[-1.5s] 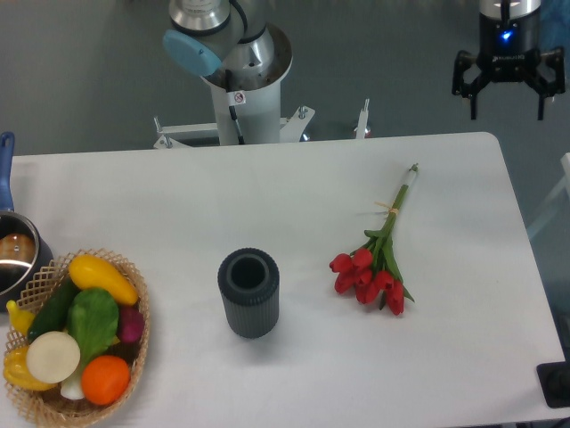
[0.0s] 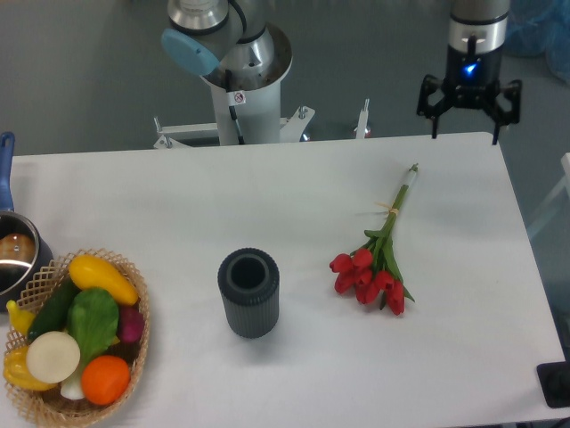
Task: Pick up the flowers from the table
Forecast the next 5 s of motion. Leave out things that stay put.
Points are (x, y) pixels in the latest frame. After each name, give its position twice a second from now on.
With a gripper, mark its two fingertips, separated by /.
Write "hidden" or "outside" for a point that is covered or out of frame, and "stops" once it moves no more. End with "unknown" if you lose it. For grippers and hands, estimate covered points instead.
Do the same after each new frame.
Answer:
gripper: (493, 139)/(438, 134) (456, 171)/(407, 159) (439, 190)/(395, 173) (432, 206)/(390, 188) (431, 218)/(389, 202) (425, 222)/(383, 205) (417, 225)/(376, 207) (410, 228)/(370, 210) (407, 230)/(367, 212) (406, 231)/(367, 212) (401, 230)/(370, 216)

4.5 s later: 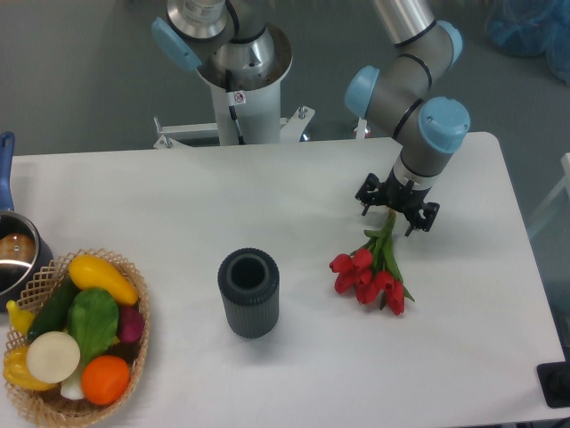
bouquet of red tulips: (379, 255) (379, 255) (379, 255) (381, 256) (384, 258) (394, 261) (410, 265) (432, 269) (462, 258) (476, 251) (484, 246)
gripper: (406, 231)/(367, 212) (401, 230)/(370, 216) (398, 229)/(376, 218) (397, 230)/(381, 223) (396, 229)/(387, 225) (402, 230)/(392, 226) (425, 231)/(414, 227) (446, 236)/(433, 232) (462, 234)/(447, 231) (479, 226)/(464, 223) (480, 225)/(464, 222)

